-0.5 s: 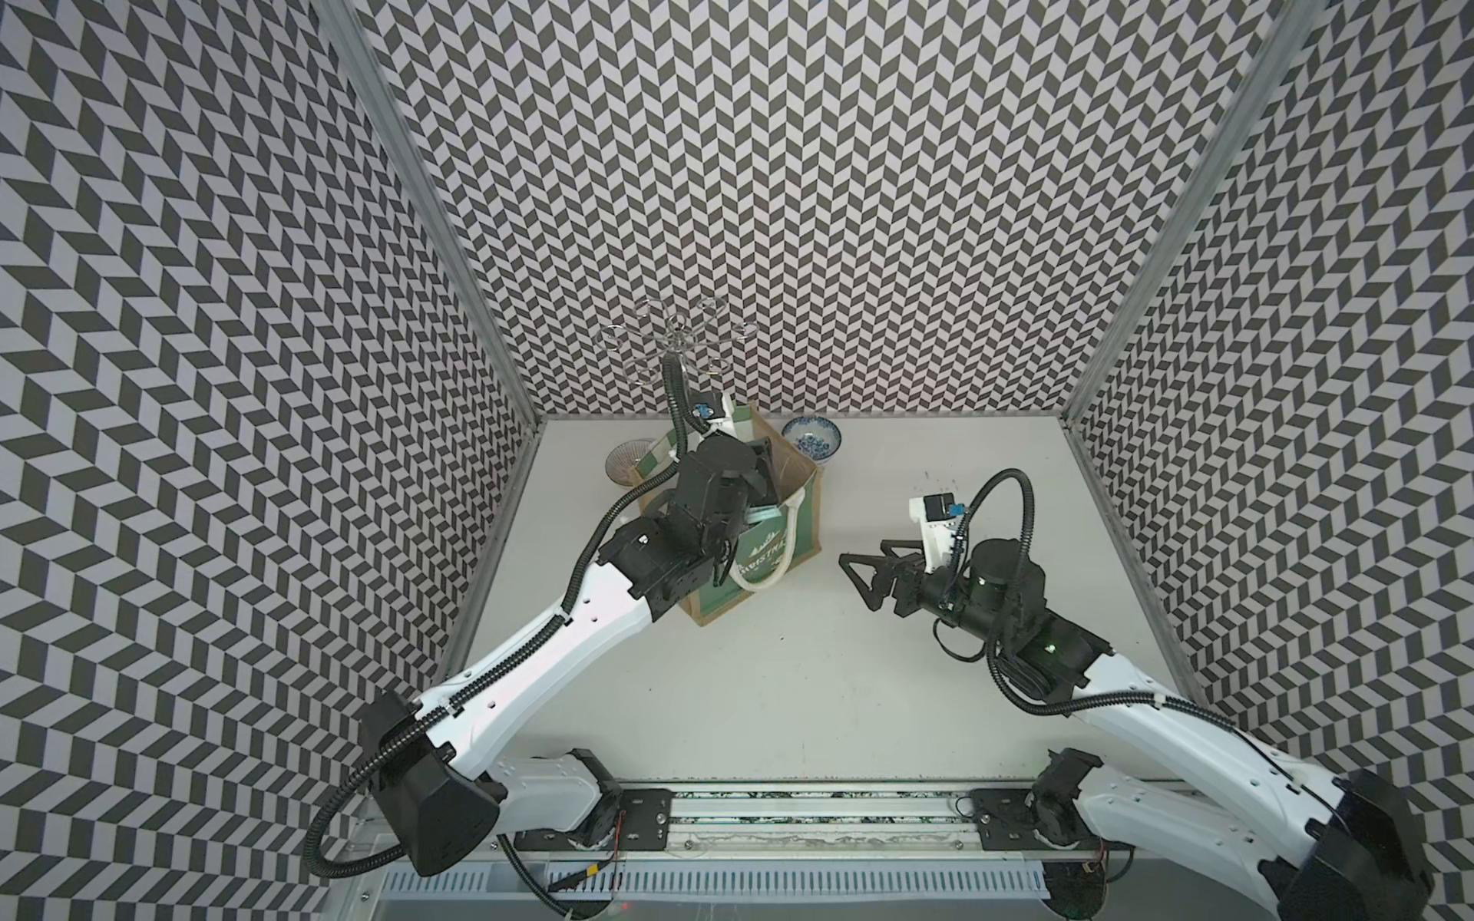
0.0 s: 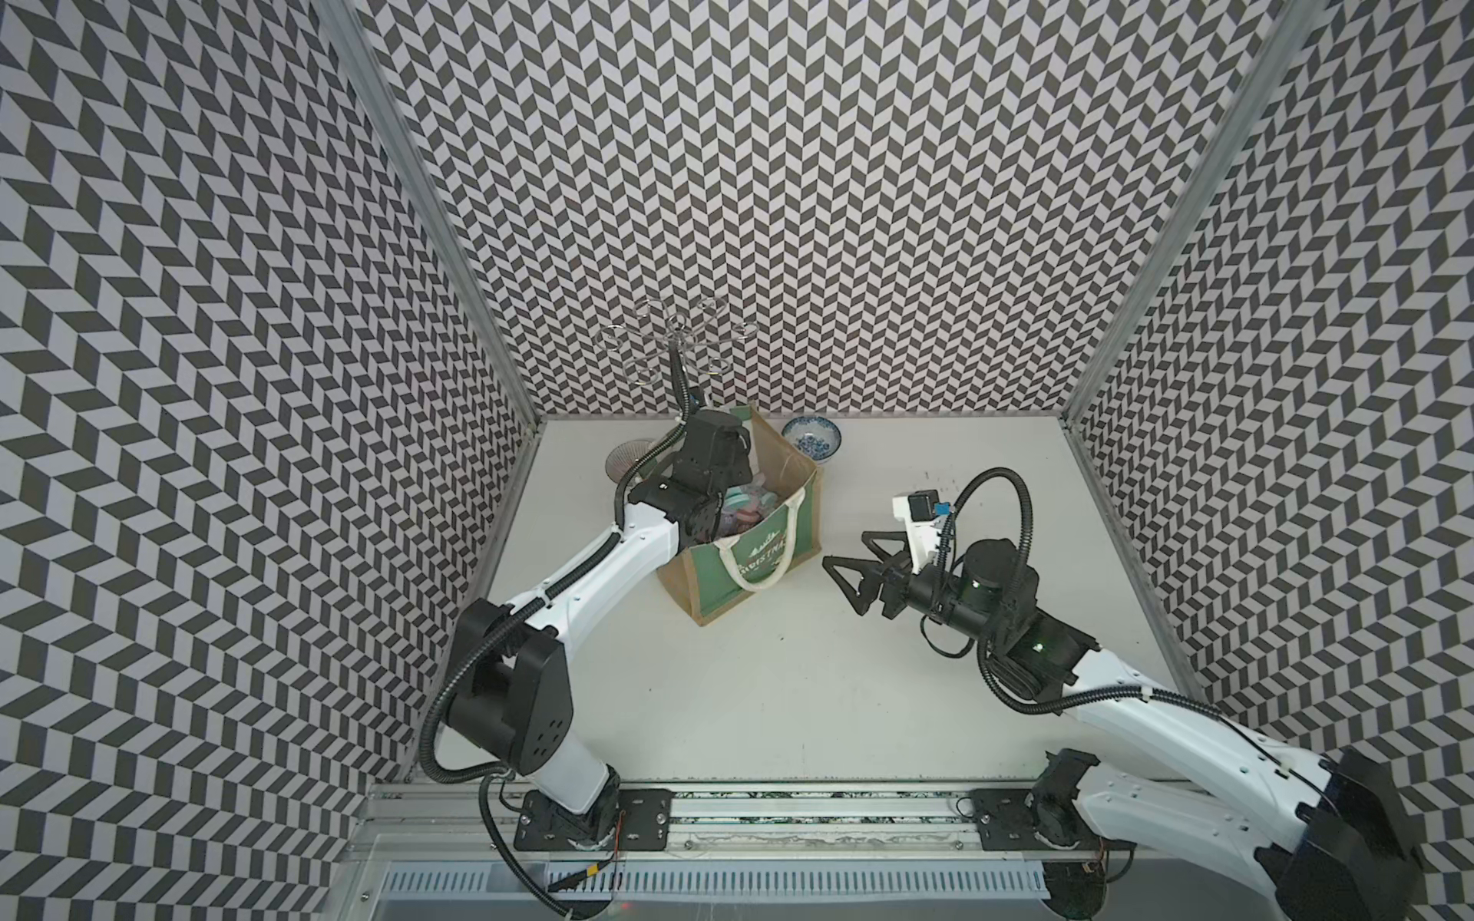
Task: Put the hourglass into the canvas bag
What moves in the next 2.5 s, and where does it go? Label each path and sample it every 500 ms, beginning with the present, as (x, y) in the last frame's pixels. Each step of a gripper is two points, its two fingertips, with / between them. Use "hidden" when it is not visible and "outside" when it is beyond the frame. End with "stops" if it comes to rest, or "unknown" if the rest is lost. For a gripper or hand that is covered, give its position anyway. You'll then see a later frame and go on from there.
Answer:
robot's left gripper: (710, 450)/(733, 444) (709, 468)/(734, 462) (701, 466)/(739, 457) (583, 444)/(645, 416) (551, 566)/(606, 542) (582, 539)/(638, 531)
robot's right gripper: (824, 561)/(860, 537) (822, 558)/(860, 534) (834, 541)/(877, 522) (955, 468)/(1013, 485) (1021, 513)/(1082, 542) (974, 525)/(1032, 530)

